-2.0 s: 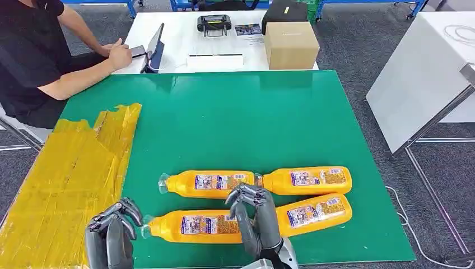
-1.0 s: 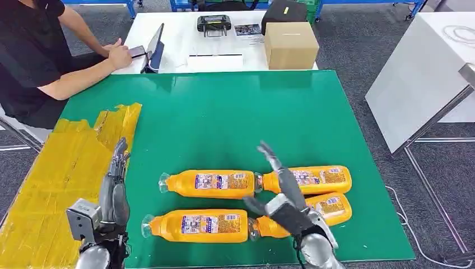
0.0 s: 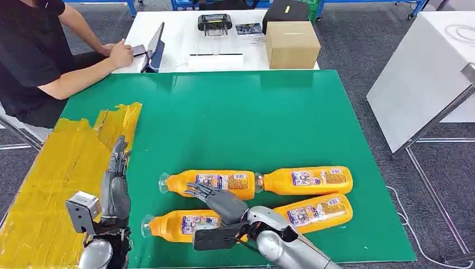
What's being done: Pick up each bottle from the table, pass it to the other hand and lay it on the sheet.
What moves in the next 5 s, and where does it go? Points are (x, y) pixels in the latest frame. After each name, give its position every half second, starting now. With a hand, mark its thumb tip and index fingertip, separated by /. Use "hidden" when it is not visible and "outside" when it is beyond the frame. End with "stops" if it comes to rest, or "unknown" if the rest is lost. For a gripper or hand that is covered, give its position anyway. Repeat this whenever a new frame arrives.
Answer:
orange juice bottle: (197, 227) (197, 227) (208, 227) (219, 227) (217, 225) (216, 222) (196, 197) (172, 174) (161, 177) (149, 180) (141, 186)
orange juice bottle: (303, 217) (303, 217) (314, 216) (326, 215) (329, 213) (333, 212) stops
left robot hand: (119, 177)/(122, 140) (115, 177)/(119, 141) (110, 176)/(117, 141) (105, 175)/(116, 141) (99, 174)/(109, 141) (94, 174)/(102, 141) (68, 182)/(71, 150) (63, 194)/(57, 164) (109, 204)/(95, 172) (156, 214)/(133, 180) (160, 215)/(139, 180)
right robot hand: (215, 229)/(185, 192) (208, 235)/(184, 201) (219, 236)/(198, 206) (230, 236)/(212, 210) (229, 234)/(214, 208) (229, 233)/(216, 205) (209, 219)/(204, 182) (186, 208)/(185, 161) (178, 210)/(174, 163) (169, 213)/(162, 165) (165, 216)/(156, 171)

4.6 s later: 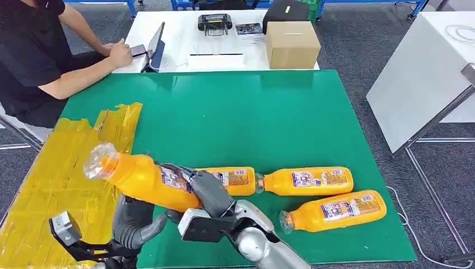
orange juice bottle: (147, 181) (139, 187) (132, 194) (129, 198) (134, 192) (110, 184) (95, 192) (83, 198) (79, 196) (73, 201) (73, 199)
left robot hand: (165, 216)/(141, 182) (158, 215)/(139, 180) (152, 213)/(137, 178) (150, 211)/(137, 176) (153, 203)/(136, 168) (133, 194)/(110, 162) (116, 203)/(105, 171) (103, 211)/(102, 179) (98, 208)/(101, 172) (89, 213)/(94, 175) (82, 212)/(91, 176)
right robot hand: (168, 213)/(160, 166) (164, 216)/(155, 172) (160, 220)/(151, 179) (161, 222)/(151, 181) (181, 218)/(172, 170) (200, 196)/(207, 149) (211, 193)/(212, 146) (220, 191)/(217, 145) (214, 192)/(204, 149) (212, 202)/(197, 162) (215, 203)/(202, 167)
human hand on the left: (122, 39)/(131, 49) (122, 39)/(131, 49) (122, 39)/(131, 48) (122, 38)/(131, 48) (122, 38)/(131, 48) (120, 38)/(130, 48) (118, 37)/(128, 48) (117, 36)/(128, 48) (120, 39)/(129, 51) (120, 40)/(129, 52) (102, 79)/(102, 96)

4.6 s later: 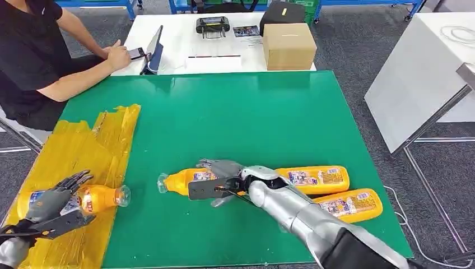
orange juice bottle: (72, 202) (73, 198) (75, 195) (66, 191) (20, 189) (8, 124) (95, 65) (121, 55) stops
orange juice bottle: (207, 182) (209, 183) (210, 184) (209, 180) (196, 157) (183, 147) (162, 161) (138, 180) (128, 192) (121, 204) (122, 204)
left robot hand: (88, 214)/(93, 176) (81, 212)/(90, 176) (74, 210)/(88, 177) (67, 207)/(86, 175) (59, 204)/(83, 163) (104, 208)/(111, 159) (152, 219)/(132, 169) (154, 224)/(127, 180) (150, 222)/(127, 175) (147, 219)/(129, 166) (147, 218)/(128, 176)
right robot hand: (212, 204)/(196, 165) (215, 202)/(203, 167) (218, 201)/(210, 169) (218, 197)/(214, 167) (207, 184)/(207, 147) (191, 178)/(197, 138) (176, 193)/(177, 151) (155, 211)/(153, 168) (147, 219)/(144, 179) (143, 226)/(138, 189) (142, 227)/(139, 189)
human hand on the left: (120, 40)/(129, 52) (97, 89)/(95, 107) (75, 138)/(60, 162) (57, 178)/(33, 207) outside (6, 97)/(34, 119) (93, 75)/(108, 91) (103, 48)/(112, 55) (103, 45)/(112, 52) (108, 49)/(117, 56) (108, 49)/(117, 56)
human hand on the right: (114, 48)/(118, 56) (116, 49)/(117, 57) (119, 50)/(117, 59) (122, 51)/(117, 60) (122, 48)/(117, 57) (122, 46)/(116, 55) (116, 47)/(115, 56) (112, 47)/(112, 56) (111, 47)/(108, 57) (110, 47)/(104, 57) (110, 47)/(104, 57)

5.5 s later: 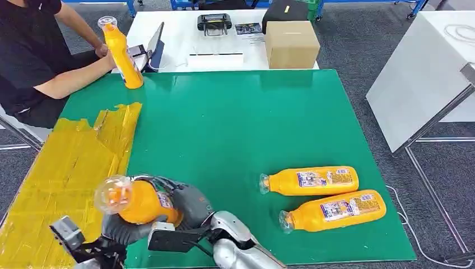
orange juice bottle: (140, 202) (111, 189) (96, 200) (91, 203) (88, 207) (79, 202) (65, 193) hidden (18, 98) (100, 58) (110, 57)
left robot hand: (165, 218)/(145, 177) (128, 204)/(126, 164) (117, 213)/(123, 180) (111, 219)/(114, 181) (100, 223)/(104, 183) (97, 220)/(105, 179) (100, 212)/(114, 171) (100, 210)/(117, 168) (94, 202)/(112, 161) (84, 207)/(102, 167) (84, 205)/(104, 164)
right robot hand: (154, 227)/(152, 182) (203, 213)/(204, 159) (249, 224)/(243, 170) (311, 230)/(299, 174) (365, 240)/(343, 180) (372, 238)/(348, 183) (351, 227)/(331, 183) (343, 224)/(323, 185) (350, 229)/(334, 189) (377, 244)/(351, 202) (373, 239)/(352, 201)
human hand on the left: (108, 49)/(117, 56) (108, 49)/(117, 56) (113, 49)/(122, 56) (110, 49)/(119, 58) (72, 98)/(77, 108) (45, 144)/(40, 163) (38, 167)/(23, 198) outside (15, 100)/(42, 127) (102, 76)/(115, 91) (102, 65)/(106, 77)
human hand on the right: (110, 47)/(104, 57) (110, 47)/(104, 57) (114, 48)/(108, 58) (113, 51)/(109, 61) (116, 56)/(113, 66) (117, 57)/(115, 69) (116, 57)/(114, 68) (116, 55)/(113, 66) (116, 55)/(113, 66) (115, 55)/(112, 65) outside

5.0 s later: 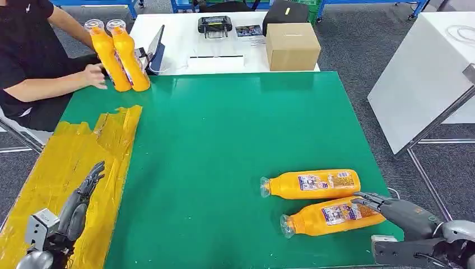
orange juice bottle: (335, 215) (335, 215) (335, 215) (332, 209) (327, 206) (327, 206) (325, 208) (308, 204) (275, 196) (242, 188) (223, 177)
orange juice bottle: (312, 184) (312, 184) (312, 184) (311, 179) (308, 175) (308, 176) (309, 178) (308, 177) stops
left robot hand: (84, 205)/(104, 164) (85, 201)/(104, 161) (85, 197)/(105, 157) (92, 193)/(109, 155) (96, 189)/(114, 154) (99, 186)/(115, 152) (102, 184)/(117, 150) (109, 183)/(119, 149) (120, 182)/(122, 146) (131, 181)/(125, 143) (157, 198)/(147, 152)
right robot hand: (373, 239)/(352, 201) (372, 233)/(356, 198) (373, 230)/(358, 200) (360, 223)/(352, 191) (349, 222)/(339, 190) (349, 221)/(339, 191) (348, 224)/(339, 198) (330, 224)/(324, 196) (295, 224)/(294, 192) (260, 224)/(263, 188) (240, 213)/(245, 178)
human hand on the left: (102, 65)/(106, 77) (105, 59)/(114, 66) stops

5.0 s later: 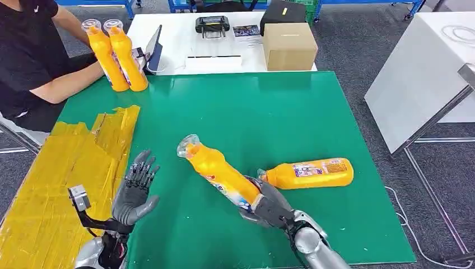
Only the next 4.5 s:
orange juice bottle: (223, 177) (200, 174) (195, 176) (180, 178) (157, 187) (153, 190) (154, 191) (144, 192) (106, 199) (63, 208)
left robot hand: (157, 198)/(147, 152) (164, 205)/(155, 159) (167, 208)/(157, 162) (163, 204)/(151, 163) (164, 202)/(155, 156) (168, 202)/(163, 161) (170, 204)/(164, 174) (160, 206)/(140, 177) (122, 211)/(111, 183) (77, 218)/(82, 190)
right robot hand: (240, 213)/(245, 178) (223, 211)/(225, 175) (218, 212)/(219, 176) (203, 217)/(205, 180) (178, 223)/(184, 192) (173, 224)/(180, 196) (172, 225)/(180, 197) (191, 222)/(190, 182) (210, 209)/(208, 164) (228, 193)/(227, 147)

